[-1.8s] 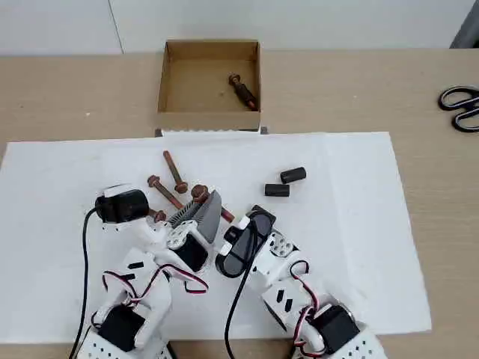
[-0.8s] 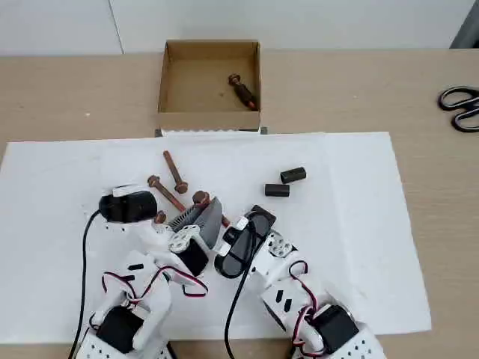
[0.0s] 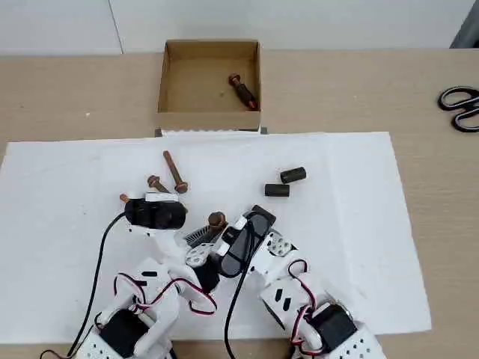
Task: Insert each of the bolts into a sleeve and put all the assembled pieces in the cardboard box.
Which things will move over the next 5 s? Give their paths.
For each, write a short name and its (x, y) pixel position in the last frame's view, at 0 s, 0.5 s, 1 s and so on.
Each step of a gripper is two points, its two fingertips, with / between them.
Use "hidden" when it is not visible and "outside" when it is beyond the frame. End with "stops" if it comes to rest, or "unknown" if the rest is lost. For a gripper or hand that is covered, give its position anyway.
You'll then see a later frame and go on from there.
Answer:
rusty flange bolt: (224, 226) (236, 227) (236, 228) hidden hidden hidden (238, 87) hidden (235, 96) stops
left gripper: (215, 225)/(228, 224) (215, 221)/(232, 241) (177, 196)/(202, 197) (150, 207)/(159, 211) (158, 210)/(166, 213) (159, 211)/(168, 214) (159, 211)/(168, 214) (159, 211)/(168, 214) (159, 211)/(168, 214) (144, 199)/(153, 199) (139, 194)/(148, 194)
right gripper: (231, 234)/(243, 222) (232, 233)/(245, 221) (231, 234)/(243, 222) (278, 210)/(293, 201) (271, 142)/(285, 134) (241, 93)/(256, 86) (232, 90)/(247, 83) (228, 94)/(250, 83) (233, 106)/(255, 93) (245, 130)/(262, 114) (258, 179)/(273, 158)

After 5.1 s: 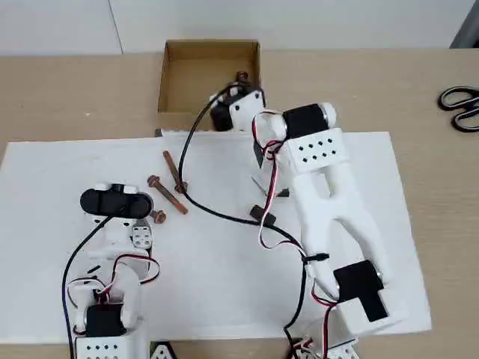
left gripper: (138, 194)/(147, 194) (138, 194)/(147, 194) (138, 194)/(147, 194) (138, 194)/(147, 194) (140, 194)/(148, 194) (143, 195)/(152, 195) (141, 196)/(150, 196) (135, 197)/(143, 202) (137, 201)/(140, 216) (139, 203)/(138, 226) (140, 200)/(139, 220)
right gripper: (260, 190)/(275, 168) (262, 218)/(277, 193) (255, 224)/(267, 202) (256, 223)/(267, 206) (259, 216)/(267, 202) (270, 204)/(279, 191) (322, 220)/(329, 206) (358, 235)/(365, 220) (372, 246)/(380, 232) (385, 255)/(394, 241) (387, 257)/(396, 243)

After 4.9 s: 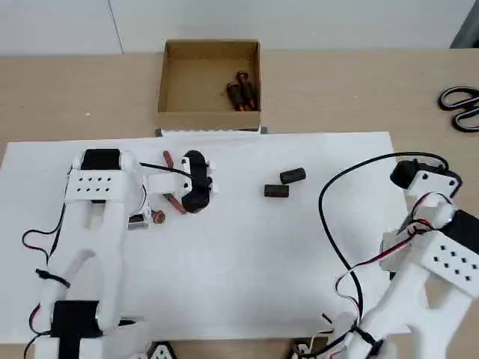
rusty flange bolt: (144, 209) (144, 209) (142, 210) (142, 210) (144, 212) (144, 215) (148, 209) hidden (152, 184) (146, 205) (160, 213)
left gripper: (139, 200)/(138, 221) (143, 197)/(142, 215) (141, 201)/(140, 218) (142, 203)/(141, 219) (145, 207)/(144, 218) (152, 209)/(151, 219) (152, 196)/(152, 206) (140, 166)/(146, 174) (147, 179)/(159, 180) (140, 198)/(154, 191) (147, 205)/(164, 198)
right gripper: (387, 257)/(396, 243) (387, 257)/(396, 243) (387, 256)/(396, 242) (387, 256)/(396, 242) (387, 256)/(396, 242) (387, 256)/(396, 242) (372, 251)/(383, 239) (353, 244)/(368, 236) (343, 237)/(358, 232) (291, 234)/(306, 227) (243, 254)/(257, 242)

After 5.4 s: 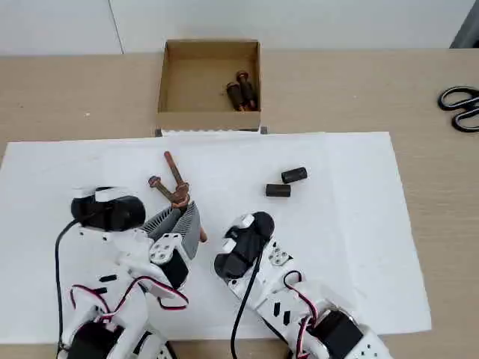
rusty flange bolt: (189, 216) (198, 218) (201, 216) (206, 224) (211, 231) (217, 237) (224, 241) (228, 242) hidden hidden hidden
left gripper: (177, 206)/(194, 201) (187, 209)/(204, 205) (191, 209)/(207, 203) (196, 216)/(212, 212) (201, 223)/(217, 220) (208, 229)/(223, 229) (212, 231)/(226, 240) (211, 224)/(227, 237) (190, 214)/(202, 217) (155, 207)/(164, 209) (148, 208)/(157, 209)
right gripper: (222, 254)/(235, 242) (219, 254)/(232, 241) (218, 254)/(231, 241) (218, 254)/(231, 241) (218, 253)/(231, 240) (218, 251)/(231, 239) (220, 251)/(232, 238) (222, 250)/(235, 237) (229, 245)/(242, 232) (253, 218)/(267, 207) (278, 161)/(293, 152)

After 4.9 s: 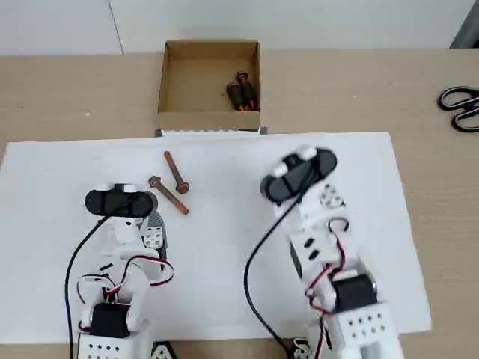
rusty flange bolt: hidden (243, 86) (235, 85) (219, 90) (201, 96) (187, 98) (176, 99) stops
black sleeve: hidden hidden hidden hidden (201, 93) (187, 96) (176, 98) stops
right gripper: (281, 182)/(295, 174) (248, 106)/(263, 99) (229, 90)/(244, 82) (221, 90)/(241, 77) (220, 96)/(244, 78) (240, 120)/(260, 102) (259, 146)/(274, 129) (271, 185)/(281, 162) (272, 196)/(280, 172) (273, 202)/(279, 180) (277, 202)/(281, 185)

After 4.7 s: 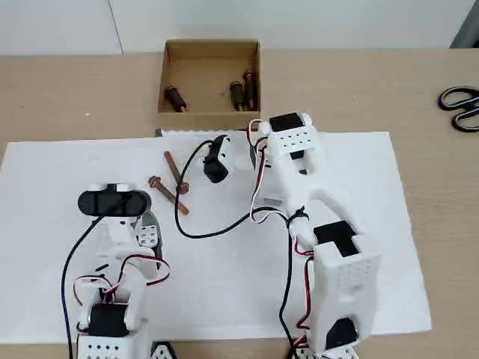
left gripper: (141, 206)/(150, 208) (141, 206)/(150, 208) (141, 206)/(150, 208) (144, 198)/(153, 199) (129, 203)/(140, 206) (126, 191)/(137, 202) (128, 178)/(138, 194) (142, 171)/(152, 185) (147, 176)/(154, 192) (155, 182)/(152, 200) (161, 184)/(145, 202)
right gripper: (274, 202)/(279, 182) (279, 202)/(283, 186) (281, 182)/(288, 167) (308, 212)/(315, 197) (324, 229)/(331, 214) (340, 235)/(350, 222) (350, 239)/(362, 227) stops

